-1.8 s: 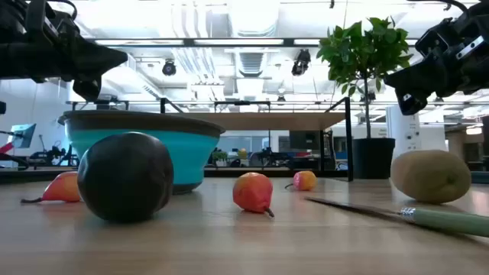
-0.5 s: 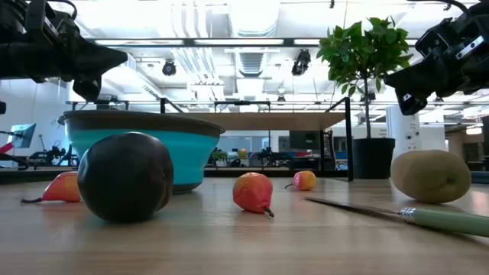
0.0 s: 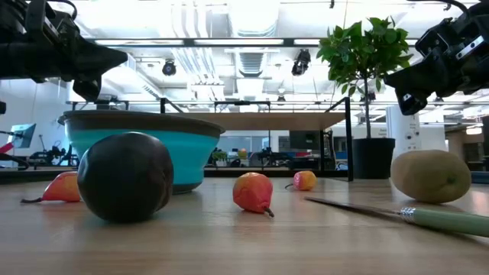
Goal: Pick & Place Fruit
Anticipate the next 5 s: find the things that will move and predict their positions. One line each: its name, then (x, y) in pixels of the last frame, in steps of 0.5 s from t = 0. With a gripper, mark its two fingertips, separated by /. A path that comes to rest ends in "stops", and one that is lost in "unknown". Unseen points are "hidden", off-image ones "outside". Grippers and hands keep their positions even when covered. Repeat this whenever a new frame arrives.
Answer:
robot's left gripper: (126, 64)/(126, 63) (127, 64)/(126, 62) (127, 64)/(126, 63) (126, 55)/(126, 54) (126, 45)/(126, 43) (126, 43)/(125, 41) (126, 44)/(126, 42) (127, 45)/(125, 41) (128, 50)/(124, 39) (131, 60)/(126, 44) (131, 63)/(126, 48)
robot's right gripper: (384, 82)/(384, 82) (384, 80)/(384, 80) (382, 73)/(382, 73) (376, 48)/(376, 48) (373, 18)/(373, 18) (360, 16)/(360, 16) (366, 19)/(366, 19) (387, 28)/(387, 28) (405, 28)/(405, 28) (422, 47)/(423, 50) (413, 46)/(429, 66)

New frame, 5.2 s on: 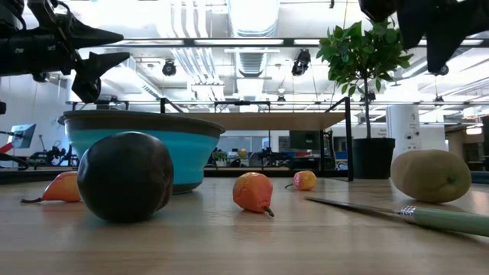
teal collapsible bowl: (141, 150) (141, 150) (141, 150) (141, 150) (141, 150) (141, 150) (141, 150) (141, 150) (141, 150) (141, 150) (156, 123)
robot's left gripper: (131, 63)/(126, 48) (131, 63)/(126, 48) (130, 63)/(126, 46) (127, 67)/(125, 50) (123, 79)/(127, 65) (121, 102)/(130, 92) (119, 113)/(129, 104) (117, 125)/(127, 117) (112, 140)/(122, 135) (108, 148)/(115, 144) (119, 138)/(121, 137)
robot's right gripper: (411, 53)/(435, 74) (395, 82)/(439, 112) (372, 86)/(405, 117) (338, 51)/(357, 81) (339, 16)/(351, 41) outside/(356, 24) (370, 21)/(376, 39) (373, 23)/(376, 38) (374, 25)/(376, 37) (373, 28)/(374, 35) (373, 31)/(374, 34)

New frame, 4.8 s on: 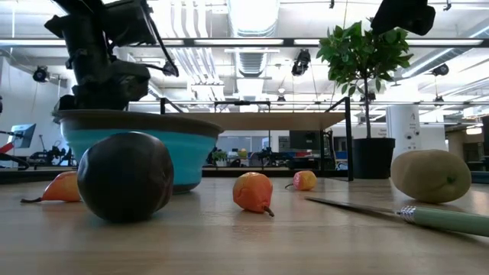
teal collapsible bowl: (138, 150) (184, 82) (215, 32) (215, 52) (216, 73) (225, 75) (225, 82) (225, 90) stops
robot's left gripper: (114, 145)/(116, 144) (150, 102)/(151, 101) (181, 44)/(183, 43) (178, 58)/(179, 57) (186, 72)/(188, 71) (191, 78)/(193, 77) (187, 91)/(189, 90) (192, 98)/(195, 96) (189, 96)/(197, 91) (191, 82)/(200, 75) (191, 66)/(200, 58)
robot's right gripper: (373, 30)/(373, 34) (375, 35)/(375, 39) (378, 45)/(379, 53) (378, 44)/(379, 54) (378, 44)/(379, 53) (378, 46)/(379, 51) (378, 47)/(378, 50) (378, 46)/(379, 52) (378, 44)/(379, 53) (378, 43)/(379, 54) (374, 42)/(375, 49)

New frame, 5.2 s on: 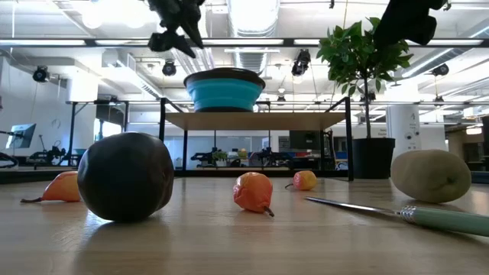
robot's left gripper: (193, 56)/(200, 47) (193, 35)/(199, 25) (191, 34)/(195, 19) (185, 63)/(187, 48) (189, 81)/(192, 65) (187, 82)/(189, 67) (175, 86)/(174, 72) (170, 85)/(167, 70) (168, 86)/(165, 72) stops
robot's right gripper: (375, 42)/(375, 48) (375, 43)/(375, 47) (376, 47)/(376, 52) (359, 47)/(358, 58) (344, 82)/(340, 90) (325, 111)/(323, 116) (312, 147)/(315, 149) (295, 172)/(302, 169) (295, 183)/(308, 178) (295, 191)/(305, 188) (298, 191)/(302, 190)

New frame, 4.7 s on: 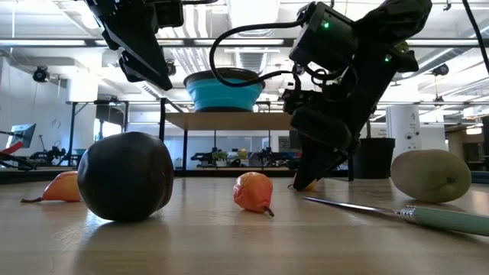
small red-yellow pear: (306, 181) (306, 181) (298, 170) (265, 127) (228, 67) hidden hidden hidden hidden hidden hidden
robot's left gripper: (168, 86)/(165, 72) (166, 87)/(163, 73) (161, 83)/(155, 68) (165, 46)/(157, 33) (141, 43)/(134, 33) (128, 55)/(121, 46) (125, 59)/(119, 51) (128, 58)/(123, 50) stops
robot's right gripper: (297, 192)/(304, 190) (299, 192)/(303, 191) (292, 178)/(295, 179) (261, 140)/(265, 143) (214, 63)/(219, 70) (202, 30)/(206, 36) (217, 31)/(221, 35) (230, 65)/(234, 67) (234, 74)/(238, 76) (238, 79)/(242, 81) (237, 79)/(243, 82)

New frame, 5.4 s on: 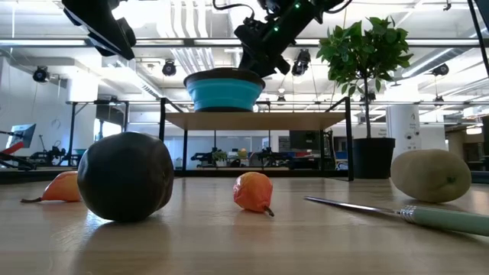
small red-orange pear: (65, 187) (65, 187) (65, 187) (65, 187) (65, 187) (65, 187) (65, 187) (66, 187) (70, 186) (75, 172) (81, 148)
robot's left gripper: (131, 56)/(125, 47) (127, 62)/(126, 38) (120, 79)/(111, 57) (105, 102)/(88, 84) (93, 134)/(74, 124) (98, 157)/(79, 151) (93, 175)/(77, 174) (80, 195)/(63, 197) (79, 197)/(65, 200) (77, 197)/(69, 198) (96, 157)/(90, 153)
robot's right gripper: (236, 78)/(244, 82) (250, 54)/(258, 59) (276, 28)/(280, 34) (293, 35)/(296, 39) (297, 29)/(298, 31) (297, 28)/(298, 31) (296, 27)/(299, 32) (296, 26)/(300, 33) (295, 25)/(300, 34) (295, 21)/(299, 33) (296, 7)/(298, 17)

